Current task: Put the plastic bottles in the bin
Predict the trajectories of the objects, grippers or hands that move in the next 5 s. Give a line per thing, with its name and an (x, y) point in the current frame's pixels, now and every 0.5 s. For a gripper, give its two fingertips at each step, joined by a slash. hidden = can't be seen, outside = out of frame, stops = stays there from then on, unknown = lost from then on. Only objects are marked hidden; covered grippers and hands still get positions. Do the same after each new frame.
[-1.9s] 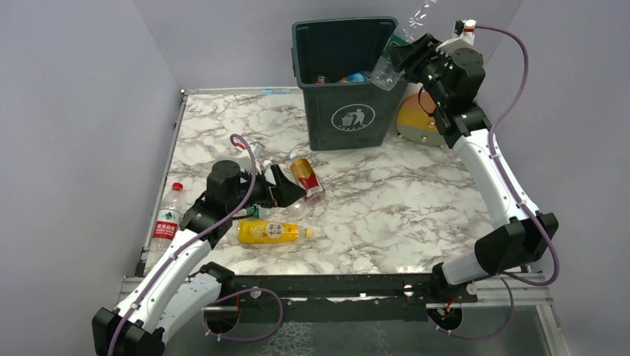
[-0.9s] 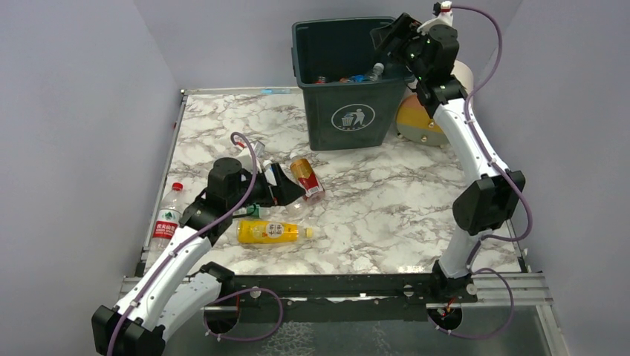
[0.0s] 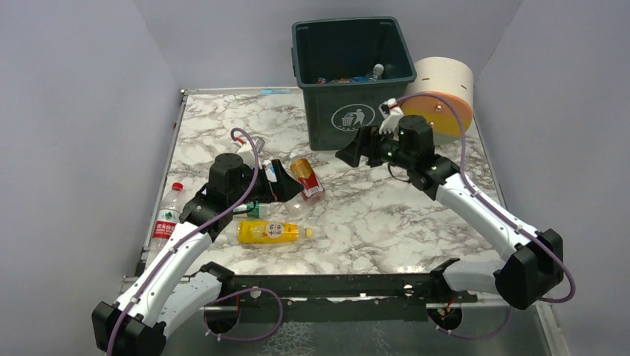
bottle with gold and red label: (306, 177) (306, 177) (306, 177) (305, 175) (309, 169) (315, 163) (323, 154) (326, 127) (320, 111) (307, 81) (300, 61)
robot's left gripper: (281, 186)/(303, 186) (280, 187)/(302, 187) (278, 189)/(300, 189) (277, 190)/(300, 190) (277, 192)/(299, 191) (277, 193)/(299, 192) (278, 193)/(300, 192) (280, 190)/(302, 189) (278, 197)/(299, 196) (291, 196)/(310, 195) (297, 192)/(315, 190)
robot's right gripper: (336, 154)/(357, 151) (313, 187)/(336, 179) (300, 186)/(323, 176) (304, 190)/(325, 180) (311, 187)/(328, 178) (320, 181)/(338, 172) (326, 174)/(343, 164) (329, 145)/(347, 132) (324, 138)/(342, 126) (312, 106)/(332, 93) (296, 81)/(317, 67)

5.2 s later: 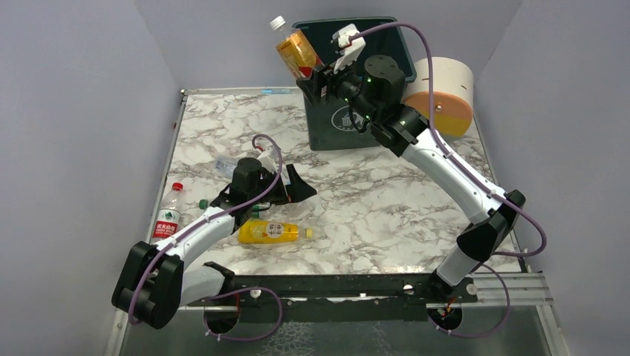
bottle with gold and red label: (298, 55) (302, 51) (326, 38) (332, 46) (320, 78) (317, 85) stops
robot's left gripper: (298, 193)/(316, 190) (298, 193)/(316, 191) (296, 192)/(314, 191) (291, 194)/(309, 193) (286, 193)/(306, 193) (283, 194)/(303, 195) (283, 195)/(304, 195) (283, 195)/(304, 195) (281, 196)/(302, 196) stops
robot's right gripper: (299, 80)/(319, 67) (303, 76)/(322, 65) (322, 60)/(339, 55) (326, 54)/(343, 51) (318, 62)/(340, 60) (339, 78)/(361, 72) (339, 121)/(358, 117) (326, 171)/(343, 166) (308, 189)/(324, 182) (295, 192)/(313, 184) (285, 202)/(304, 192)

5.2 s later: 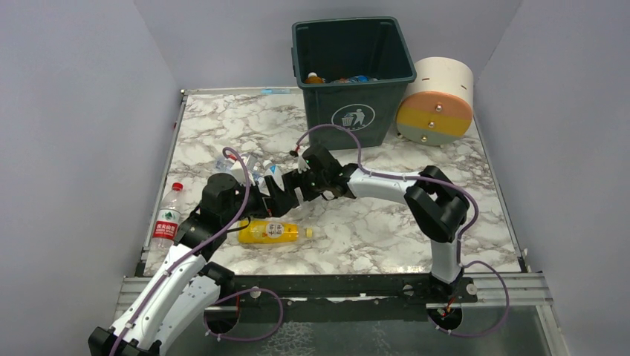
bottle with white and blue label: (282, 185) (282, 182) (282, 178) (283, 176) (285, 175) (287, 169) (294, 154) (303, 125) (304, 82) (313, 79) (322, 76)
robot's right gripper: (283, 205)/(302, 195) (286, 206)/(300, 198) (289, 202)/(303, 194) (294, 199)/(308, 191) (294, 198)/(308, 190) (295, 195)/(309, 187) (302, 182)/(317, 173) (311, 158)/(328, 147) (306, 121)/(326, 109) (317, 85)/(337, 77) (352, 49)/(371, 45)

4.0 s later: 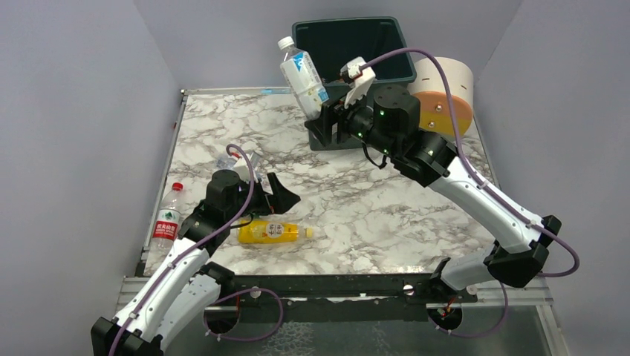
bottle with white and blue label: (304, 82) (313, 79) (322, 76) (332, 73) (341, 69) stops
robot's right gripper: (306, 122)/(326, 109) (317, 86)/(337, 77) (351, 49)/(370, 46) (371, 51)/(389, 53) (372, 47)/(394, 49) (374, 89)/(393, 90) (333, 157)/(350, 154) (312, 211)/(327, 200) (306, 216)/(321, 203) (303, 221)/(318, 208) (298, 228)/(311, 214)

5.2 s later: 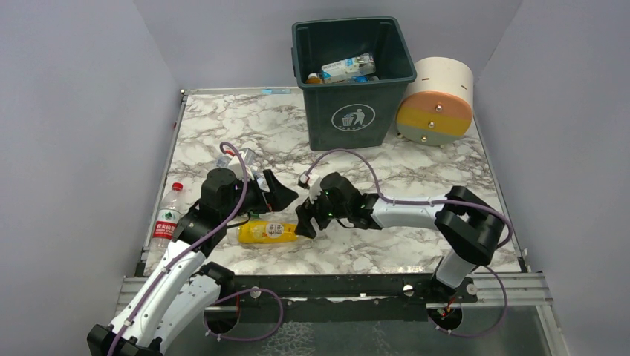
yellow bottle: (273, 232) (272, 230) (272, 228) (274, 227) (275, 227) (280, 225) (292, 218) (296, 199) (293, 182) (293, 171) (292, 170)
green-capped clear bottle: (236, 209) hidden hidden hidden hidden (241, 176) stops
robot's left gripper: (276, 195)/(297, 194) (276, 195)/(297, 194) (276, 195)/(297, 194) (275, 195)/(297, 194) (275, 195)/(296, 194) (275, 195)/(296, 194) (275, 195)/(296, 194) (275, 185)/(296, 184) (275, 184)/(293, 181) (276, 184)/(292, 178) (276, 179)/(291, 171)
robot's right gripper: (295, 232)/(307, 216) (290, 243)/(301, 224) (294, 241)/(301, 228) (302, 242)/(310, 228) (299, 243)/(307, 229) (304, 240)/(308, 232) (314, 237)/(319, 229) (318, 225)/(325, 219) (313, 210)/(321, 205) stops

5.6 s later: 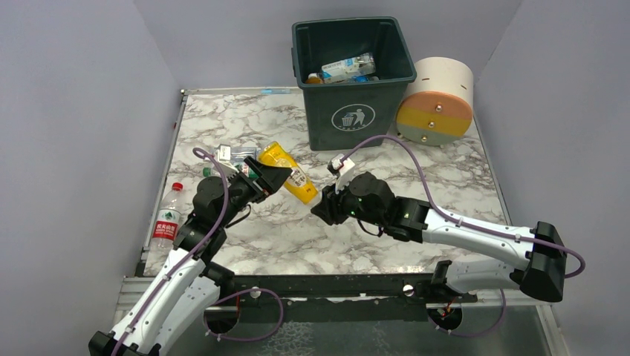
yellow bottle: (289, 174) (289, 176) (288, 176) (287, 175) (286, 175) (285, 175) (285, 176) (285, 176) (289, 166) (297, 141) (310, 84)
robot's left gripper: (275, 177)/(290, 168) (274, 176)/(289, 167) (276, 175)/(287, 168) (276, 175)/(286, 168) (276, 174)/(286, 168) (275, 174)/(286, 169) (276, 176)/(286, 170) (275, 176)/(286, 170) (277, 175)/(288, 169) (284, 138)/(296, 132) (296, 81)/(310, 77)
robot's right gripper: (313, 208)/(320, 203) (311, 210)/(318, 204) (311, 210)/(318, 204) (308, 212)/(320, 203) (305, 215)/(323, 200) (303, 216)/(324, 198) (304, 215)/(325, 197) (305, 210)/(327, 191) (305, 206)/(328, 187) (327, 190)/(350, 172) (344, 195)/(367, 182)

